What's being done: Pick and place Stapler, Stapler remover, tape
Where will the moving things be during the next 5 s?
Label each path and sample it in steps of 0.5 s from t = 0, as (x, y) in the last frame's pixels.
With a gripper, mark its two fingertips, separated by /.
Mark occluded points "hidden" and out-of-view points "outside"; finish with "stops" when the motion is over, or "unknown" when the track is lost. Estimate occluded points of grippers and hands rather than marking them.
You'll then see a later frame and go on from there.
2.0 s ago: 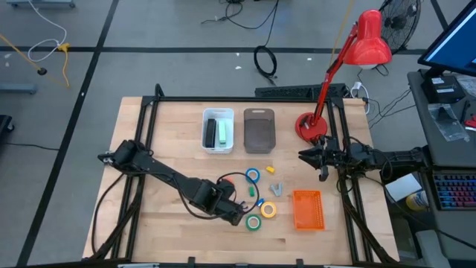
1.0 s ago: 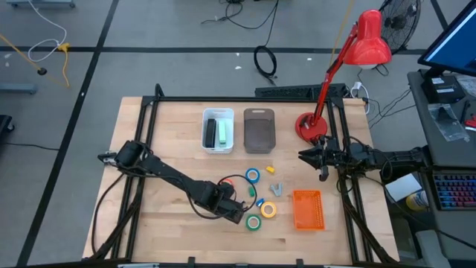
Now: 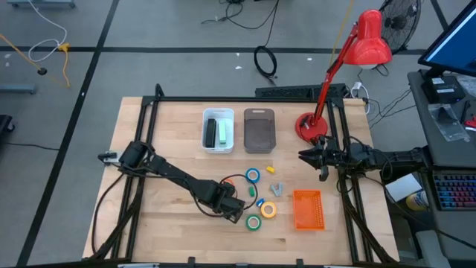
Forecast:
robot's left gripper: (220, 208)/(228, 213) (220, 209)/(223, 211) (213, 211)/(215, 213) (218, 170)/(221, 171) (220, 133)/(222, 134) (218, 136)/(220, 137) (217, 142)/(218, 143) (217, 142)/(218, 144) (217, 145)/(218, 147) stops

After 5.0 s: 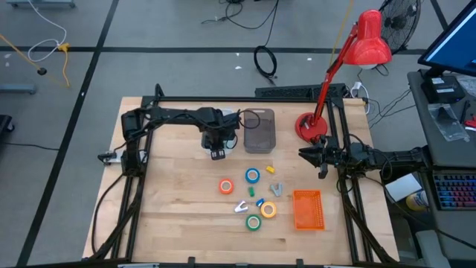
robot's left gripper: (215, 146)/(216, 149) (214, 141)/(215, 148) (214, 135)/(215, 142) (223, 141)/(227, 148) (240, 167)/(243, 175) (256, 183)/(263, 187) (253, 185)/(262, 186) (252, 187)/(261, 187) (248, 191)/(256, 190) stops

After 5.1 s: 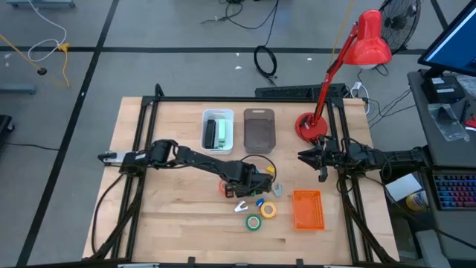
robot's left gripper: (248, 194)/(256, 192) (247, 194)/(255, 193) (249, 194)/(253, 193) (249, 194)/(253, 194) (245, 188)/(248, 188) (236, 177)/(239, 177) (217, 151)/(221, 152) (213, 120)/(216, 121) (218, 111)/(221, 113) (223, 119)/(226, 120) (226, 125)/(229, 125)

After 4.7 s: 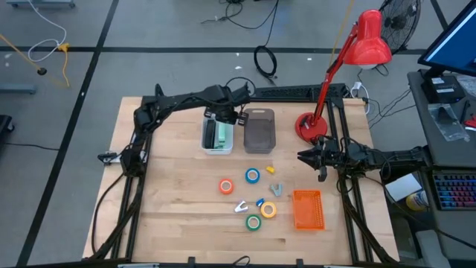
robot's left gripper: (226, 121)/(230, 122) (226, 124)/(229, 125) (227, 124)/(230, 124) (223, 127)/(227, 128) (225, 128)/(229, 128) (226, 125)/(231, 125) (231, 113)/(235, 114) (255, 147)/(257, 152) (268, 166)/(267, 172) (269, 162)/(269, 167) (253, 139)/(254, 144)

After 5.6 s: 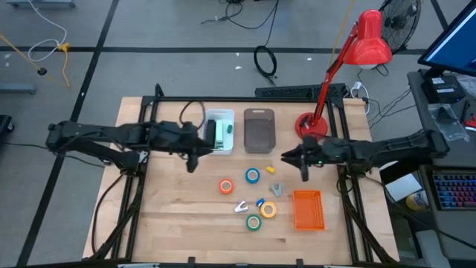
robot's left gripper: (212, 145)/(214, 150) (198, 146)/(199, 151) stops
robot's right gripper: (280, 159)/(281, 156) (274, 166)/(276, 163) (274, 177)/(276, 170) (272, 178)/(275, 171) (272, 171)/(275, 164) (272, 171)/(275, 164) (270, 169)/(272, 162) stops

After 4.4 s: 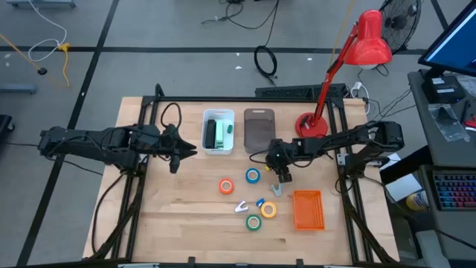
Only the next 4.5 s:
small yellow stapler: (269, 167) (269, 167) (269, 167) (268, 167) (264, 163) (258, 158) stops
robot's left gripper: (197, 147)/(198, 152) (197, 147)/(198, 152) (197, 147)/(198, 152) (198, 146)/(199, 150) (210, 144)/(210, 147) (233, 158)/(232, 162) (246, 158)/(246, 163) (249, 159)/(249, 164) (251, 160)/(252, 166) (252, 160)/(253, 167)
robot's right gripper: (271, 170)/(269, 161) (271, 169)/(270, 162) (270, 167)/(270, 164) (271, 168)/(270, 165) (267, 167)/(267, 164) (260, 160)/(260, 156) stops

